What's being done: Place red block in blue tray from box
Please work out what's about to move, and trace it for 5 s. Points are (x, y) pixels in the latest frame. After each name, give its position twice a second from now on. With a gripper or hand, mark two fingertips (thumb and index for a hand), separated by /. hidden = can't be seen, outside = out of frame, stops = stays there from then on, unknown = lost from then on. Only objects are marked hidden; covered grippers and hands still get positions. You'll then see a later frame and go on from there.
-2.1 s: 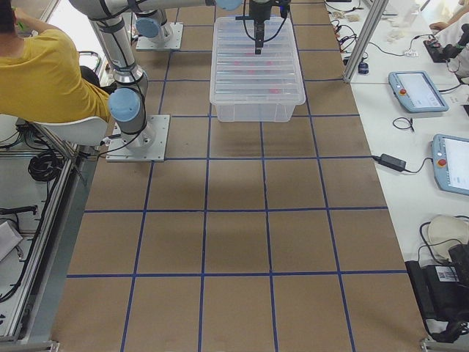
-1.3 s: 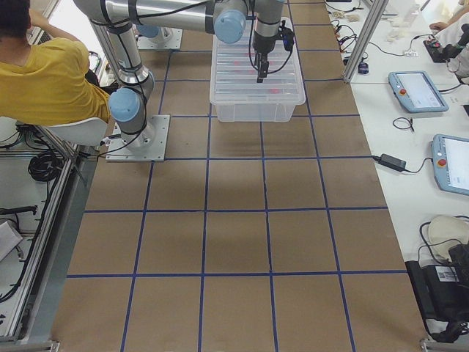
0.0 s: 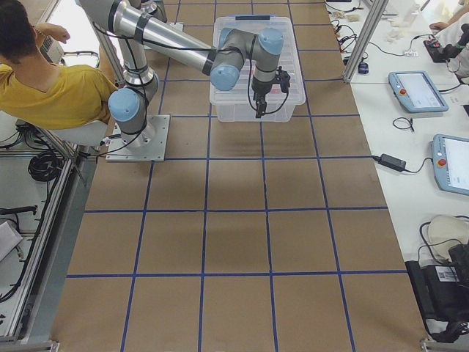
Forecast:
clear plastic box lid: (256, 58) (256, 60) (256, 63) (256, 67) (256, 71) (256, 74) (256, 76) (256, 78) (256, 81) stops
person's hand: (64, 41)/(70, 37) (79, 53)/(80, 50) (94, 65)/(91, 62) outside outside outside outside outside outside outside outside
robot's left gripper: outside outside outside outside outside outside outside outside outside outside/(241, 1) (255, 3)/(239, 6)
robot's right gripper: (256, 100)/(258, 117) (257, 103)/(259, 120) (257, 108)/(259, 124) (258, 112)/(260, 130) (258, 119)/(260, 136) (258, 121)/(260, 139) (258, 122)/(261, 140) (257, 126)/(260, 145) (257, 130)/(259, 148) stops

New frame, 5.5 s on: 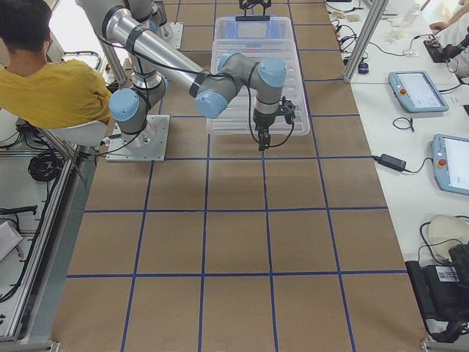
robot's left gripper: (263, 15)/(246, 16) (268, 27)/(252, 28) (265, 37)/(249, 36) (259, 44)/(244, 42) (258, 46)/(243, 45) (257, 48)/(242, 47) (256, 50)/(240, 49) (256, 51)/(240, 51) (255, 52)/(243, 52) (256, 51)/(246, 51) (262, 42)/(252, 43)

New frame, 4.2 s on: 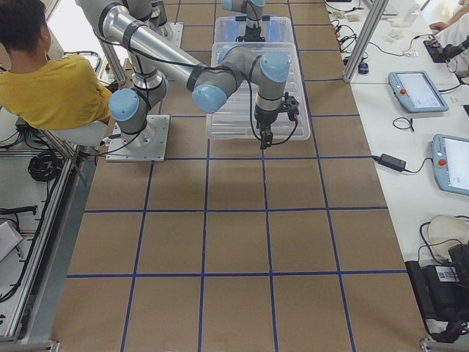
clear plastic box lid: (256, 87) (256, 87) (256, 87) (256, 87) (256, 87) (256, 87) (256, 87) (256, 87) (257, 85) (257, 81) (257, 77)
robot's left gripper: (254, 53)/(244, 52) (259, 49)/(249, 49) (263, 36)/(253, 36) (265, 15)/(254, 16) outside (258, 10)/(246, 9) (258, 14)/(245, 13) outside outside outside outside
robot's right gripper: (260, 129)/(263, 148) (260, 129)/(263, 148) (259, 129)/(263, 148) (260, 124)/(264, 143) (255, 98)/(259, 116) (252, 89)/(258, 105) (253, 124)/(260, 141) (249, 143)/(255, 161) (248, 143)/(253, 161) (250, 136)/(253, 155) (254, 129)/(255, 148)

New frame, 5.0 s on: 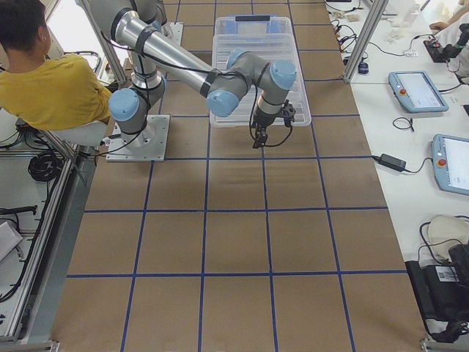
clear plastic box lid: (257, 77) (257, 72) (257, 67) (257, 63) (257, 59) stops
robot's right gripper: (254, 128)/(255, 147) (255, 122)/(256, 140) (255, 117)/(257, 135) (257, 110)/(258, 128) (258, 104)/(260, 121) (265, 101)/(268, 118) (267, 68)/(271, 85) (248, 48)/(250, 62) (250, 52)/(254, 66) stops

